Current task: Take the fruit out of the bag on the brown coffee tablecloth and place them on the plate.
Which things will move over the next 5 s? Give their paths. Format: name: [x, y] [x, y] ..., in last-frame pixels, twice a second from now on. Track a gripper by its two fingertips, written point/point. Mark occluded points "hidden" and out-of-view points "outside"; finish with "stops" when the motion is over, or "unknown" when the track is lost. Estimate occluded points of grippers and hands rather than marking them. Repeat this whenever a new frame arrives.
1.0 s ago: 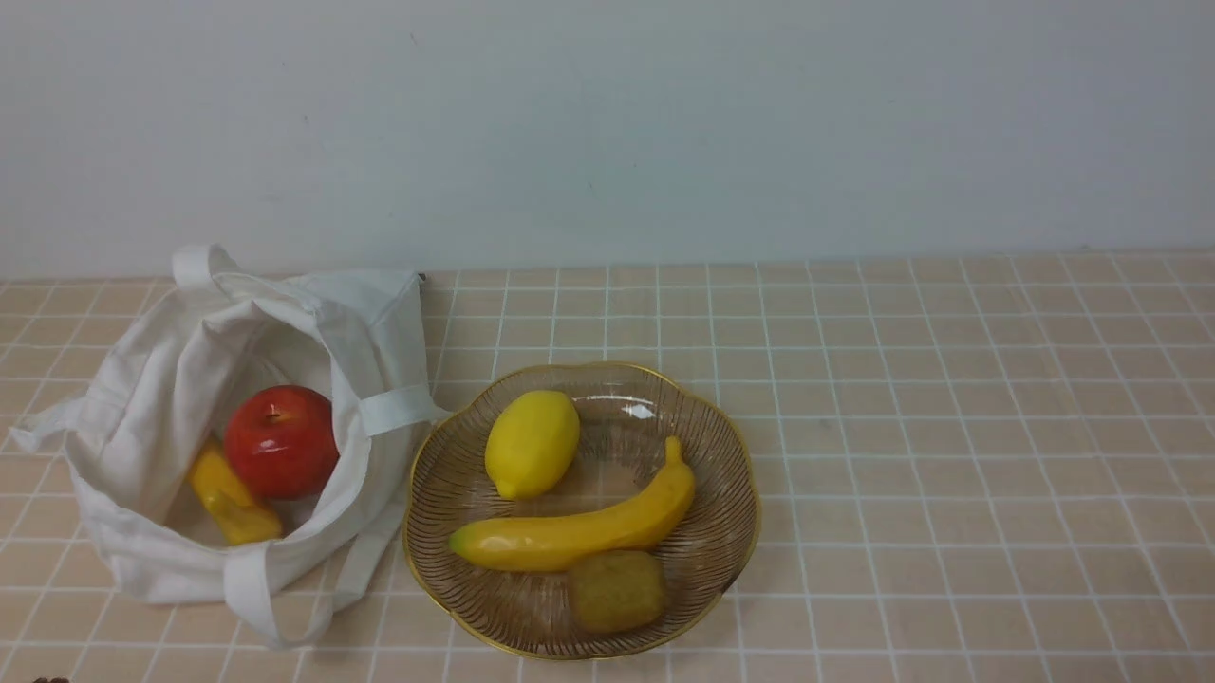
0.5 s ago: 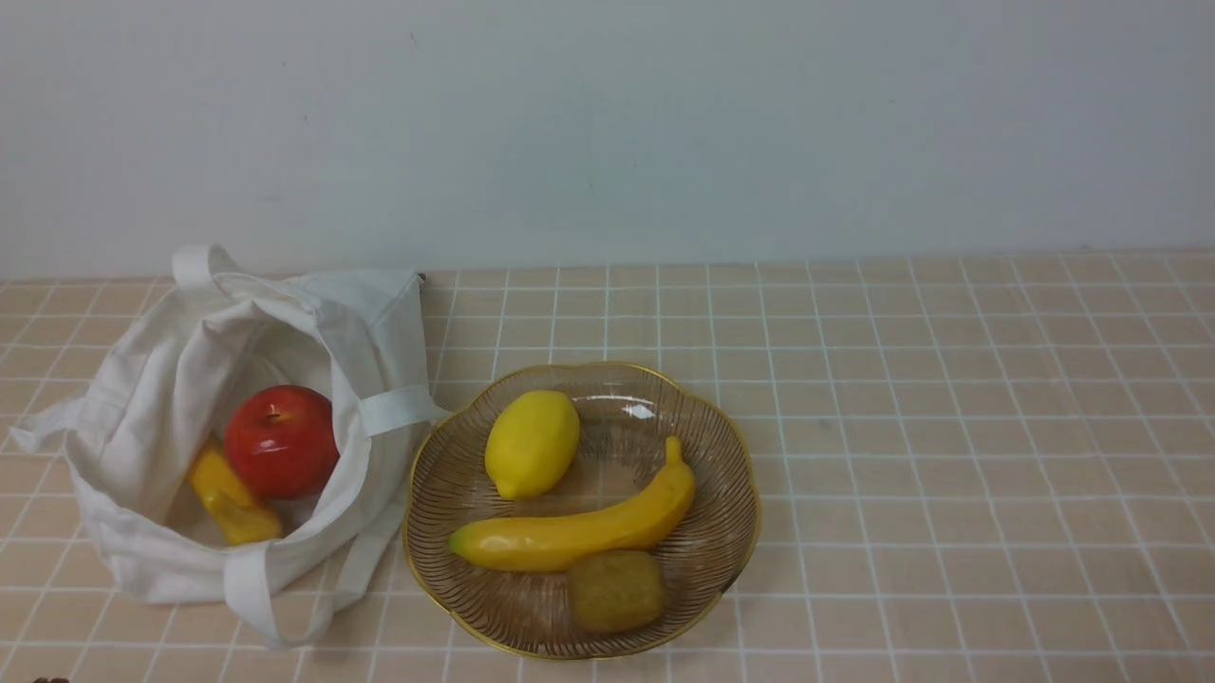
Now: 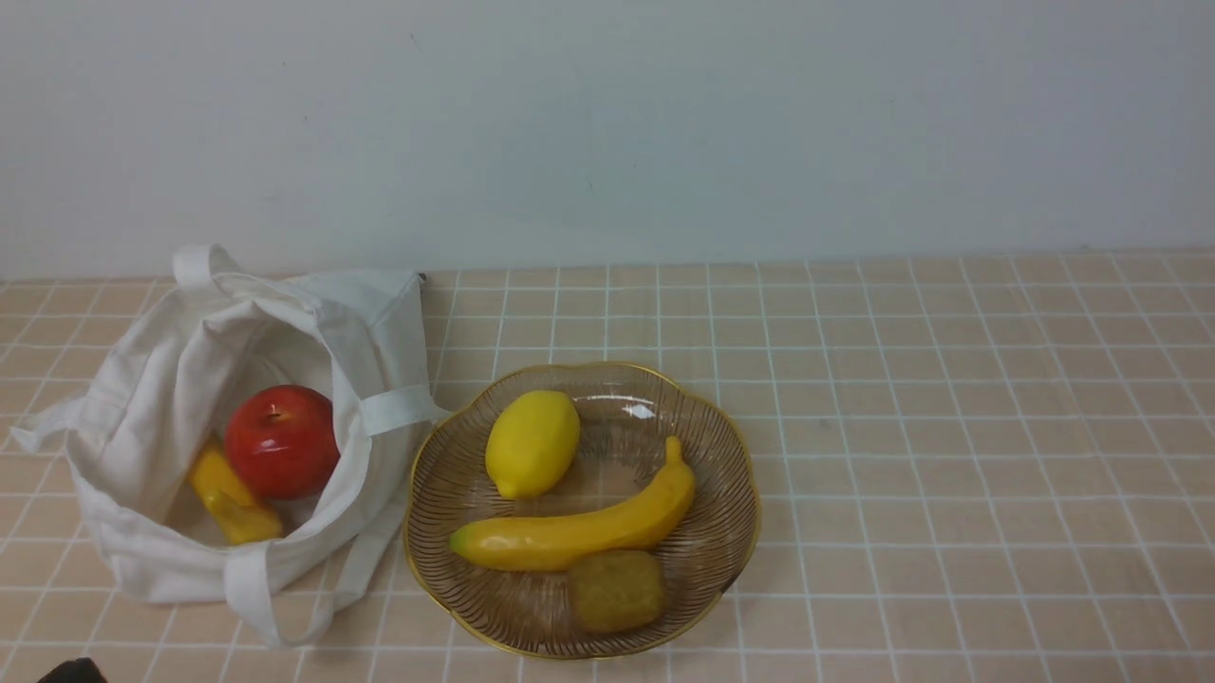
yellow banana with green tip: [228, 486] [228, 486] [228, 486] [227, 487] [225, 492] [201, 464] [199, 418] [231, 414] [295, 400] [482, 398] [584, 412]
red apple: [283, 442] [283, 442] [283, 442] [283, 443] [283, 445] [286, 461] [299, 474] [317, 474] [277, 479] [271, 480] [287, 480]
robot's left gripper: outside outside [97, 543]/[97, 543] [154, 498]/[208, 494] [180, 496]/[260, 492] [214, 478]/[222, 479] [171, 355]/[178, 355] [232, 390]/[239, 389] [280, 353]/[286, 350] [481, 358]/[487, 358] [574, 376]/[593, 376]

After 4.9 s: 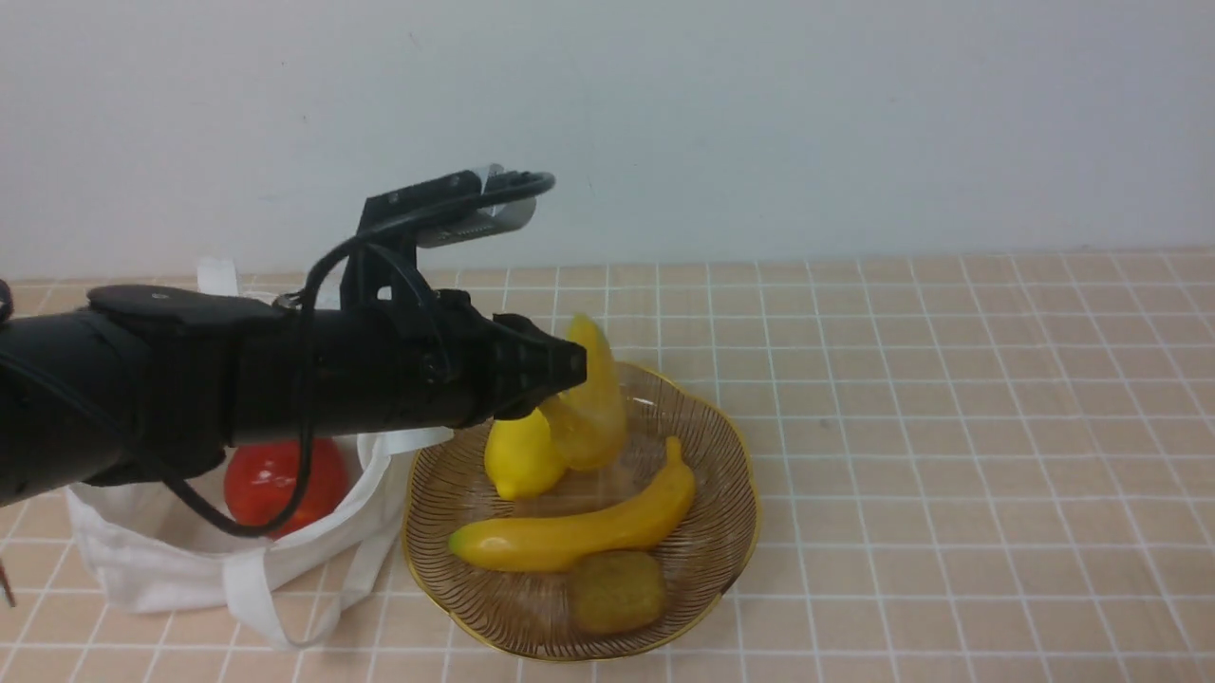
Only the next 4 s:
yellow banana with green tip: [579, 404] [604, 442] stops
yellow lemon: [532, 444] [495, 453] stops
robot's left gripper: [572, 365]/[583, 365] [554, 361]/[608, 363] [326, 392]/[327, 392] [52, 527]/[52, 527] outside outside outside stops

